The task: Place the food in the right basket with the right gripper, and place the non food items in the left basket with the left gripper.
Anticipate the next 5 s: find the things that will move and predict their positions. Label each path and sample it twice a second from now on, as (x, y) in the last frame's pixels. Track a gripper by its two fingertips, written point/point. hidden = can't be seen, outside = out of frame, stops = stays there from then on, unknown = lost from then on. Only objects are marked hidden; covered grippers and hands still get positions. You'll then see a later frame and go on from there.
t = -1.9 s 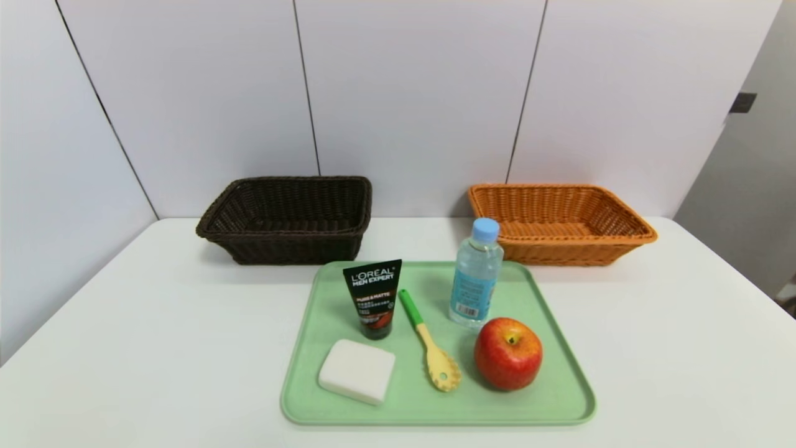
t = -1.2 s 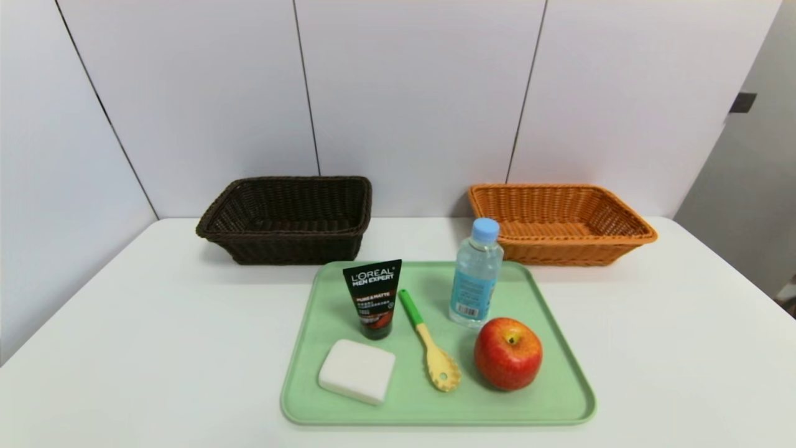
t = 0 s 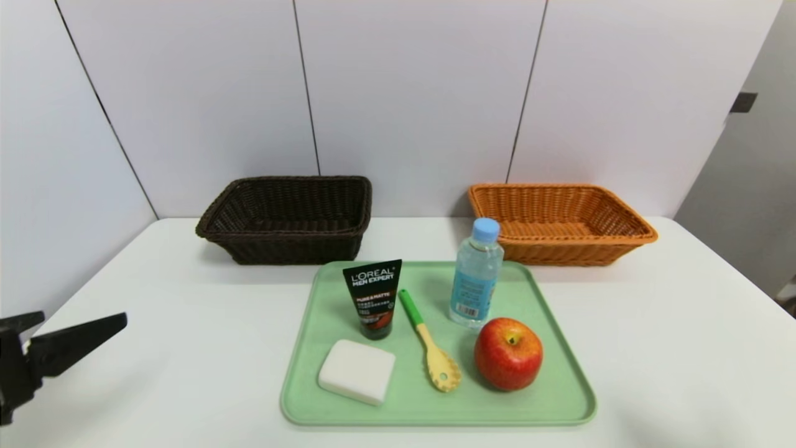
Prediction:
robot's left gripper: (34, 321)/(117, 317) (105, 276)/(177, 270) (177, 279)/(226, 282) (257, 279)/(300, 298) (307, 296)/(346, 329) (325, 307)/(361, 341) (339, 296)/(373, 332) (357, 292)/(391, 328) (374, 290)/(409, 325) (383, 296)/(406, 319) (389, 301)/(399, 311)
robot's right gripper: outside (730, 281)/outside (662, 287)/(726, 265) (640, 283)/(692, 254) (638, 283)/(690, 255) (636, 282)/(688, 255) (642, 283)/(694, 256) (650, 286)/(702, 257) (655, 288)/(707, 258) stops

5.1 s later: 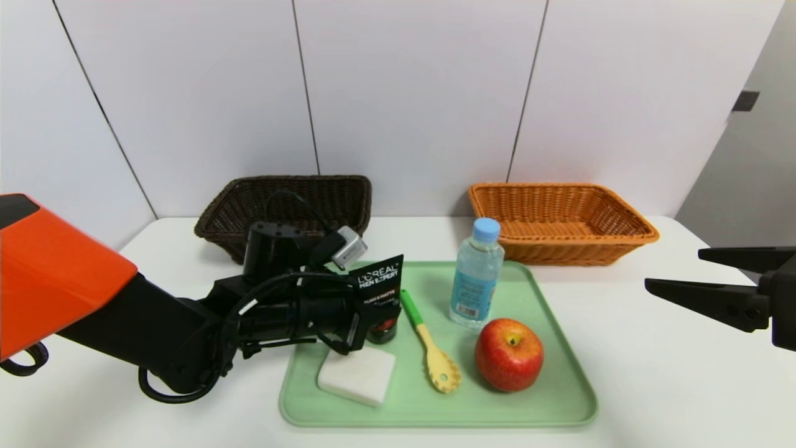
black face wash tube: (378, 299) (366, 255) (305, 188) (243, 150) (250, 174) (257, 191) (260, 204) stops
robot's left gripper: (388, 300)/(399, 310) (378, 255)/(388, 263) (307, 165)/(318, 167) (252, 154)/(262, 155) (256, 178)/(266, 179) (262, 194)/(272, 195) (252, 189)/(280, 193) (227, 149)/(266, 154) (200, 116)/(249, 117) (288, 176)/(337, 192) (351, 290)/(383, 364)
robot's right gripper: (657, 289)/(710, 259) (656, 295)/(708, 265) (656, 294)/(708, 264) (653, 293)/(705, 263) (651, 295)/(703, 266) (644, 296)/(696, 268) (644, 296)/(697, 268) (654, 297)/(707, 269) (674, 294)/(732, 270) (679, 298)/(737, 276) (679, 306)/(736, 282)

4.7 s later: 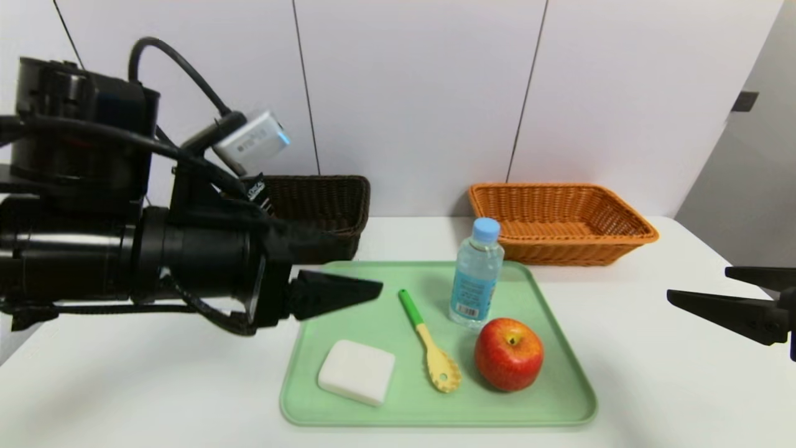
white soap bar: (357, 371) (357, 371) (357, 371) (357, 371) (357, 371) (357, 371) (357, 371) (357, 364) (359, 335) (347, 233) (318, 178)
robot's left gripper: (330, 239)/(376, 282) (364, 303)/(389, 383) (379, 326)/(389, 408) (353, 330)/(355, 407) (348, 328)/(350, 400) (350, 335)/(353, 405) (354, 337)/(357, 405) (355, 349)/(357, 388) (355, 330)/(359, 368) (341, 227)/(360, 251) (303, 175)/(325, 186)
robot's right gripper: (681, 300)/(738, 277) (678, 312)/(734, 288) (678, 319)/(734, 294) (676, 327)/(733, 302) stops

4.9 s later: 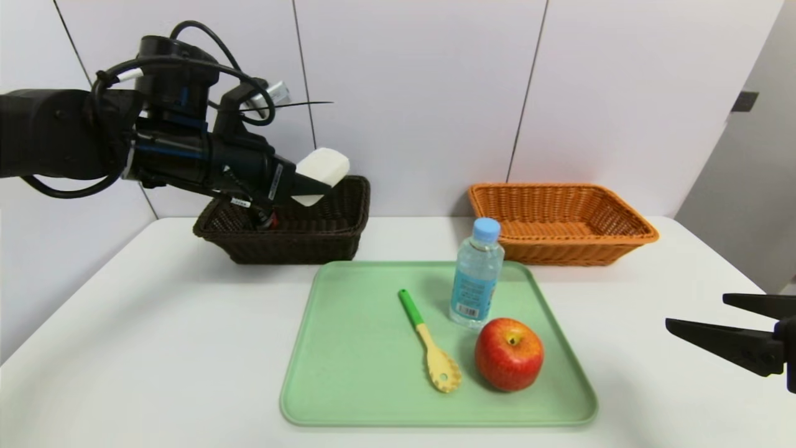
white soap bar: (318, 177) (312, 186) (310, 200) (319, 221) (322, 228) (322, 228) (322, 228) hidden hidden hidden (322, 228)
robot's left gripper: (306, 176)/(328, 187) (299, 187)/(320, 194) (297, 201)/(318, 206) (295, 206)/(323, 213) (285, 166)/(320, 174) (318, 139)/(362, 142) (348, 177)/(409, 181) (347, 220)/(415, 222) (362, 263)/(430, 268) (369, 298)/(436, 307) (372, 317)/(435, 327)
robot's right gripper: (680, 329)/(736, 305) (682, 331)/(738, 306) (683, 331)/(739, 305) (683, 333)/(740, 308) (685, 333)/(742, 309) (686, 332)/(743, 307) (688, 332)/(746, 309) (687, 331)/(745, 308) (687, 334)/(745, 311) stops

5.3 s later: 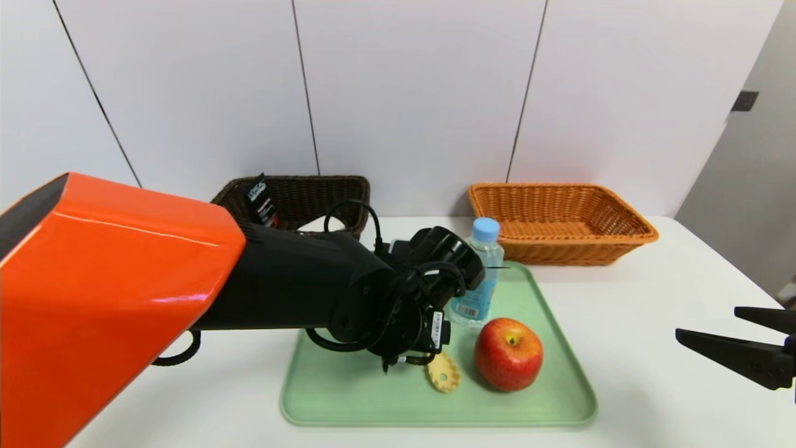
yellow pasta spoon with green handle: (429, 342) (429, 342) (416, 344) (402, 345) (386, 335) (362, 292) (306, 208) (285, 181) (283, 188) (290, 194) (299, 197)
robot's left gripper: (373, 320)/(435, 330) (376, 314)/(436, 322) (384, 315)/(420, 319) (398, 318)/(403, 319) (392, 302)/(398, 303) (374, 259)/(380, 260) (324, 173)/(329, 174) (306, 143)/(311, 146) (306, 171)/(310, 174) (317, 171)/(320, 175) (324, 178)/(327, 182)
robot's right gripper: (690, 341)/(748, 318) (692, 343)/(750, 320) (692, 343)/(751, 321) (694, 341)/(753, 319) (696, 342)/(755, 320) (702, 343)/(761, 320) (708, 345)/(766, 322) (707, 348)/(766, 325) (708, 348)/(768, 326) stops

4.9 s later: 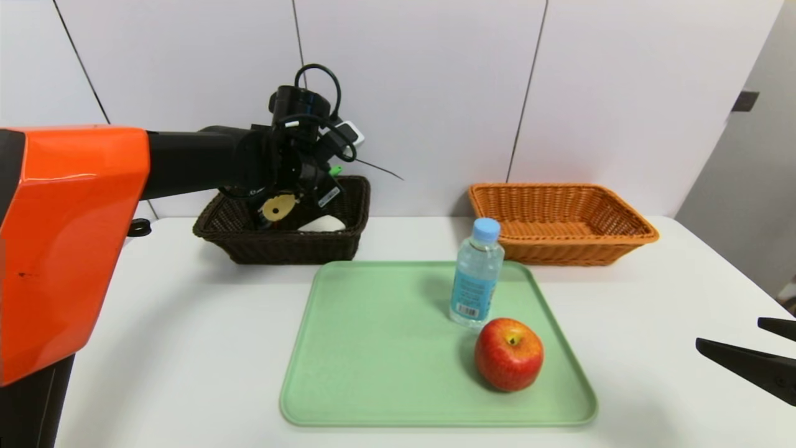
yellow pasta spoon with green handle: (298, 195) (303, 206) (303, 215) (302, 224) stops
robot's left gripper: (323, 177)/(326, 180) (325, 184)/(329, 189) (315, 164)/(338, 188) (282, 147)/(328, 165) (260, 207)/(325, 213) (236, 262)/(309, 275) (228, 268)/(304, 282) (241, 262)/(314, 275) (245, 264)/(318, 277) (250, 263)/(322, 276) (254, 264)/(325, 278)
robot's right gripper: (711, 351)/(772, 330) (712, 354)/(773, 332) (713, 352)/(774, 331) (716, 327)/(777, 306) (709, 324)/(761, 288) (702, 338)/(728, 278) (632, 294)/(655, 251) (596, 265)/(623, 240) (590, 278)/(624, 251) (561, 314)/(595, 279) (543, 346)/(576, 304)

